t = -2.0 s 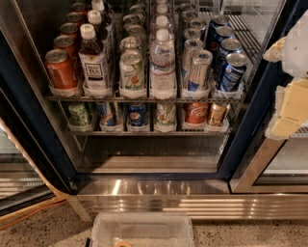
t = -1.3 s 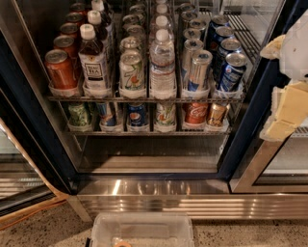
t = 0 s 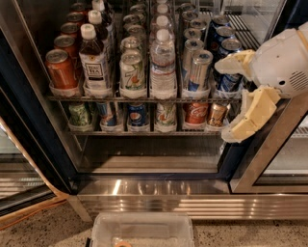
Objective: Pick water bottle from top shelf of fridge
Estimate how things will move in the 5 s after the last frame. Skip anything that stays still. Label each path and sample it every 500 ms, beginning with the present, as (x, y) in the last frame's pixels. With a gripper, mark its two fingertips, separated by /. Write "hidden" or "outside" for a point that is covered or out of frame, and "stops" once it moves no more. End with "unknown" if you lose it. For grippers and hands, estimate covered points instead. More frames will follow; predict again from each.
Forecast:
robot gripper: (216, 66)/(224, 137) (214, 66)/(221, 137) (214, 71)/(209, 147) (211, 69)/(190, 150) (208, 58)/(177, 135) (205, 48)/(164, 121) (198, 44)/(155, 115) (195, 53)/(153, 118) (190, 58)/(152, 116) (185, 60)/(150, 110) (179, 63)/(148, 101)

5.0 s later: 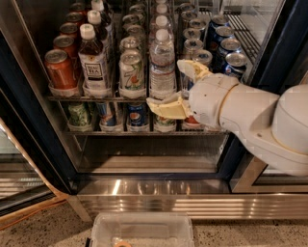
robot gripper: (179, 63)/(148, 101) (196, 59)/(156, 97) (201, 58)/(158, 96) (201, 59)/(159, 97) (200, 65)/(160, 100) (199, 74)/(159, 106) (197, 83)/(159, 111) (176, 82)/(137, 113) (155, 80)/(114, 115) (154, 75)/(112, 108) (154, 69)/(111, 101)

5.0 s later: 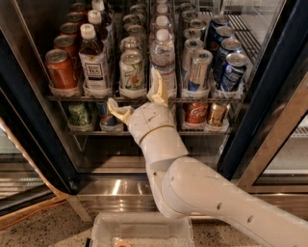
robot gripper: (154, 69)/(111, 101) (149, 75)/(119, 95) (148, 79)/(125, 92) (171, 76)/(138, 89) (193, 75)/(141, 90) (192, 76)/(140, 91) (190, 77)/(140, 92) (185, 76)/(143, 88) (185, 70)/(145, 82) (183, 65)/(146, 76) (177, 60)/(146, 71)

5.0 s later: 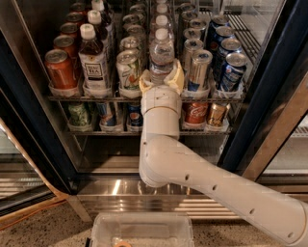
clear plastic water bottle: (162, 63) (160, 62) (159, 61) (159, 60) (163, 64) (171, 69) (180, 77) (219, 49) (257, 21) (256, 21) (277, 14)
robot gripper: (177, 60)/(146, 71) (175, 61)/(147, 70) (173, 61)/(148, 68) (173, 59)/(147, 65) (179, 61)/(146, 67) (190, 67)/(151, 72) (202, 75)/(160, 82) (236, 41)/(198, 48) (269, 7)/(236, 14) (268, 7)/(234, 13) outside

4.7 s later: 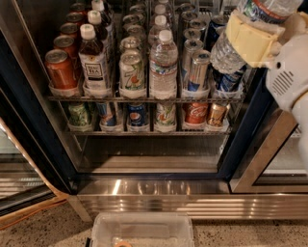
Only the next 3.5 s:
clear plastic water bottle: (255, 21) (288, 11) (291, 20) (279, 39) (267, 58) (257, 90) (253, 89) (251, 83)
robot gripper: (268, 7)/(233, 14) outside outside outside (274, 60)/(243, 73) (265, 91)/(233, 107) (260, 94)/(226, 110) (257, 92)/(221, 109)

